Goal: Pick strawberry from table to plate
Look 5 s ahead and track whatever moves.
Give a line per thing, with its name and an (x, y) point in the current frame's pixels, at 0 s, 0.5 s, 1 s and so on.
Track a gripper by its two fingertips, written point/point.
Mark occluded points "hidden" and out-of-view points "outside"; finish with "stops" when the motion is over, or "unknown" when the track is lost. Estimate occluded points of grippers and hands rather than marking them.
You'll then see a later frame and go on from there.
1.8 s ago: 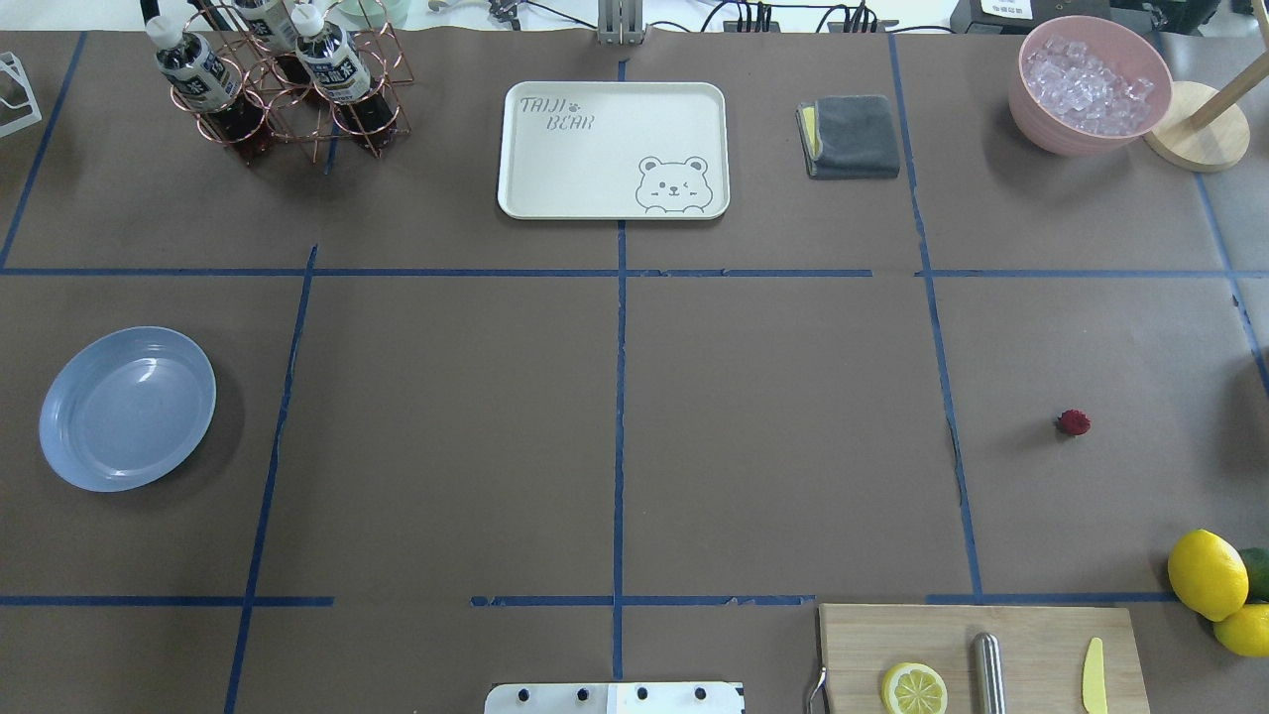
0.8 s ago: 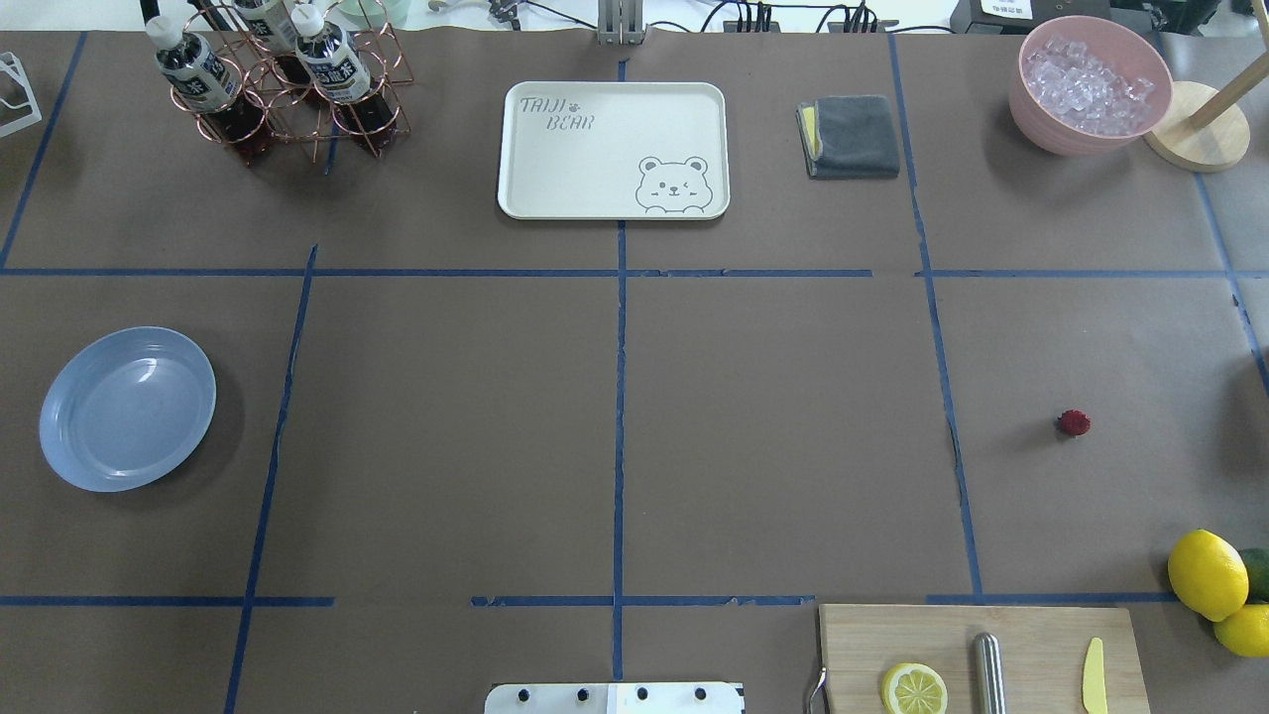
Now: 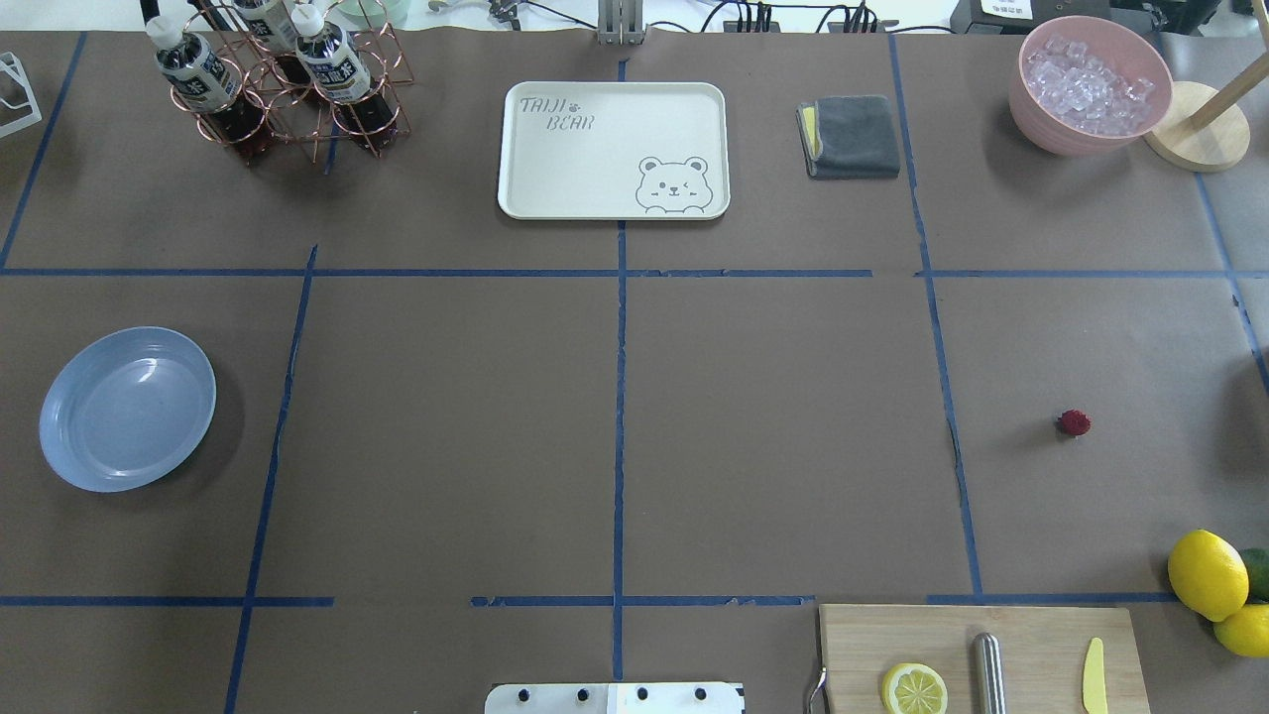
blue plate: (127, 409) (127, 409) (127, 409) (127, 409) (127, 409) (127, 409) (150, 403) (174, 397) (254, 371) (430, 388) (622, 416)
robot's left gripper: outside outside outside outside/(40, 384) (20, 367)/(66, 378) (54, 382)/(92, 394) (77, 391)/(86, 393) (100, 379)/(103, 380) (175, 355)/(177, 355) (408, 385)/(411, 384) (571, 438)/(574, 437)

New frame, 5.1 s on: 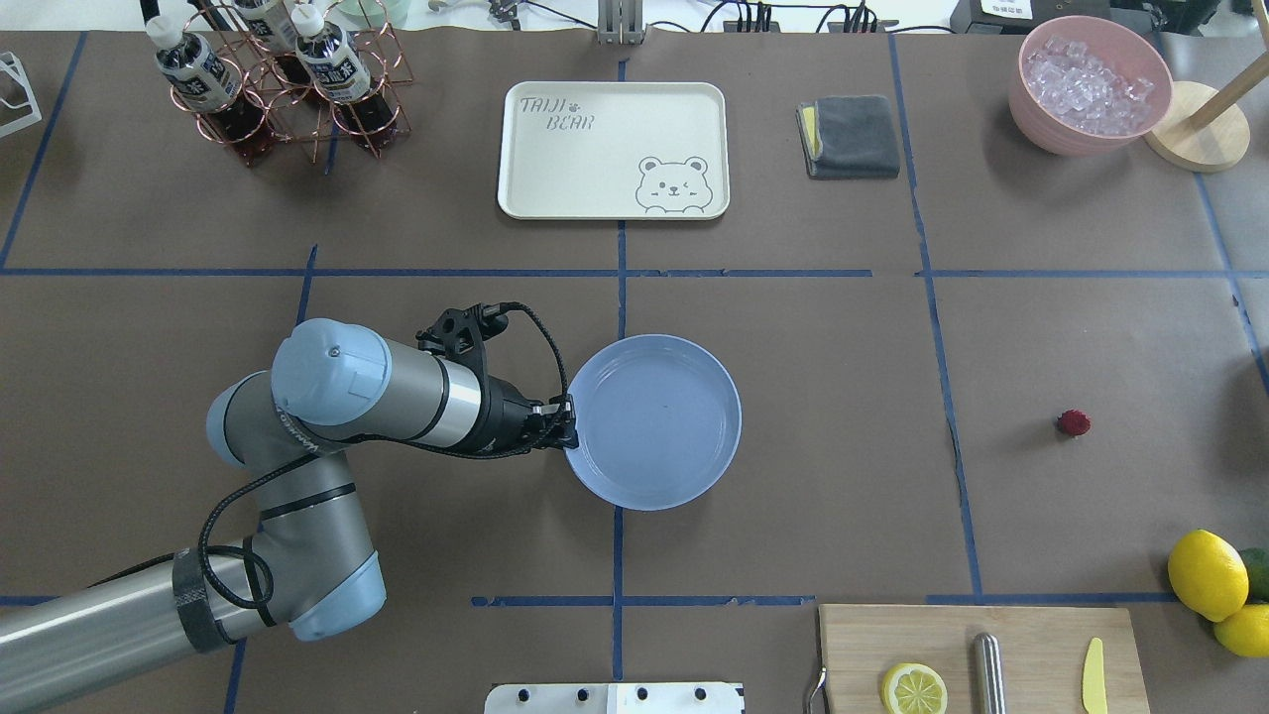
blue plate: (652, 420) (640, 424) (636, 422) (628, 416) stops
red strawberry: (1073, 422) (1073, 422) (1073, 422) (1073, 422) (1073, 422) (1073, 422) (1073, 422) (1073, 422) (1073, 422) (1073, 422) (1045, 409)
robot's left gripper: (572, 441)/(575, 440) (561, 446)/(564, 445) (557, 444)/(560, 443) (551, 436)/(554, 435) (542, 433)/(556, 428) (510, 394)/(572, 368) (504, 376)/(566, 349) stops
robot's right gripper: outside outside outside outside outside (1246, 361)/outside (1108, 380)/(1173, 379) (1063, 402)/(1131, 403) (1051, 421)/(1116, 420) (1059, 427)/(1089, 426) (1045, 420)/(1070, 419)

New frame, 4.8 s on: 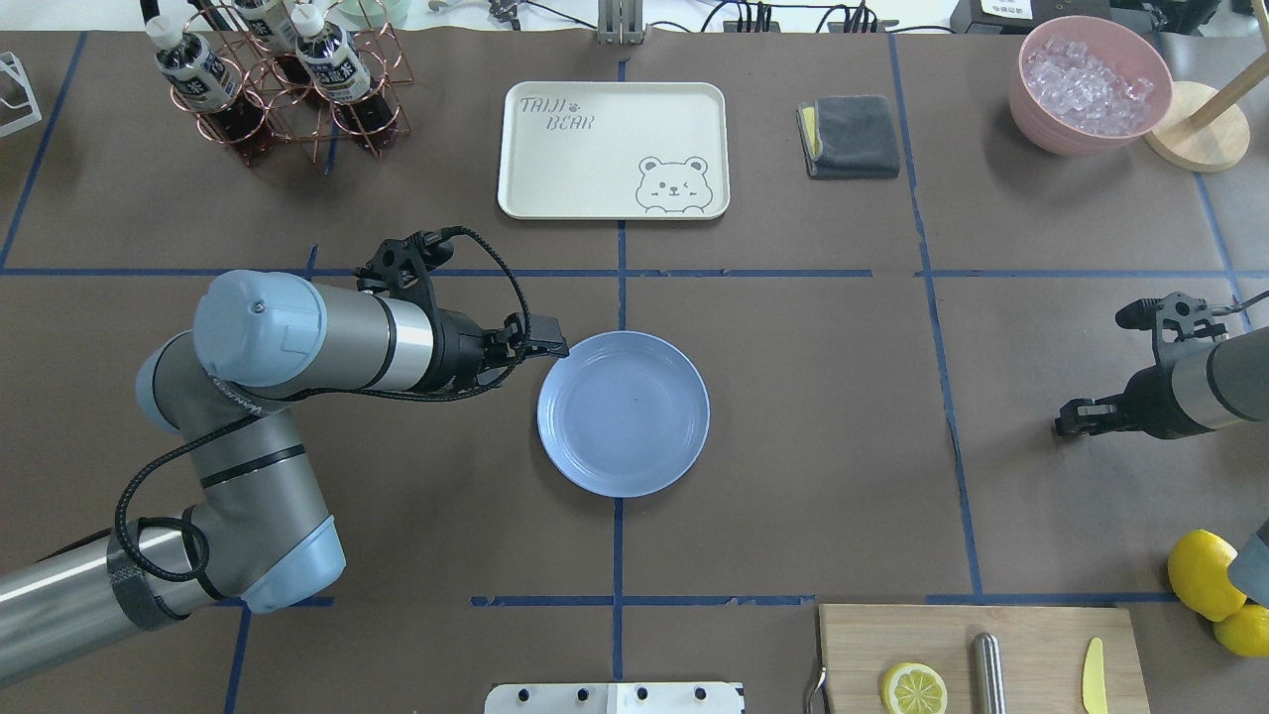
red strawberry: (1073, 422) (1005, 390) (890, 367) (753, 377) hidden hidden hidden hidden hidden hidden hidden
robot's left gripper: (503, 376)/(565, 348) (491, 366)/(553, 339) (371, 345)/(435, 333) (143, 325)/(212, 338) (20, 335)/(92, 351) (6, 343)/(77, 358) stops
robot's right gripper: (1055, 426)/(1081, 425) (1017, 402)/(1041, 401) (872, 361)/(896, 365) (695, 378)/(722, 386) (623, 390)/(650, 399) (614, 409)/(640, 417) (602, 409)/(628, 417) (604, 410)/(630, 418) (606, 411)/(632, 419) (599, 407)/(647, 421) (605, 375)/(679, 399)

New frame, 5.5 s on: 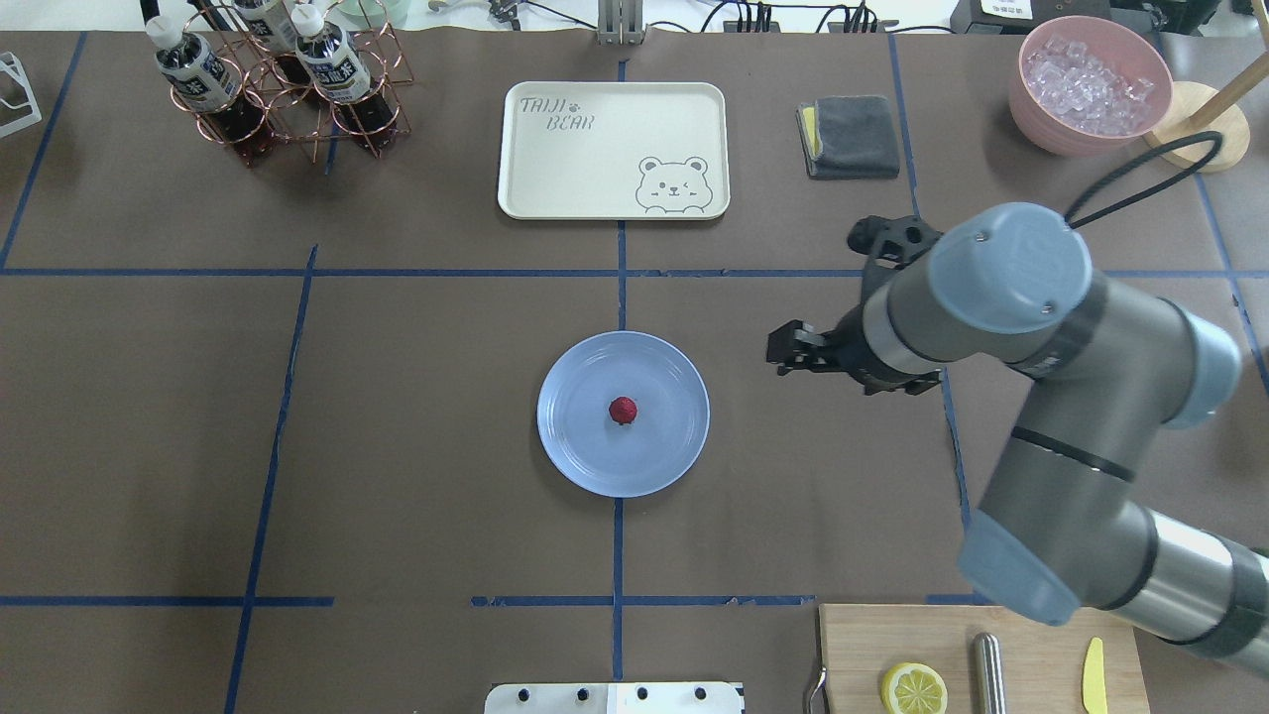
robot's right gripper: (791, 367)/(870, 384) (1053, 329)/(1130, 336) outside outside outside outside outside outside outside stops

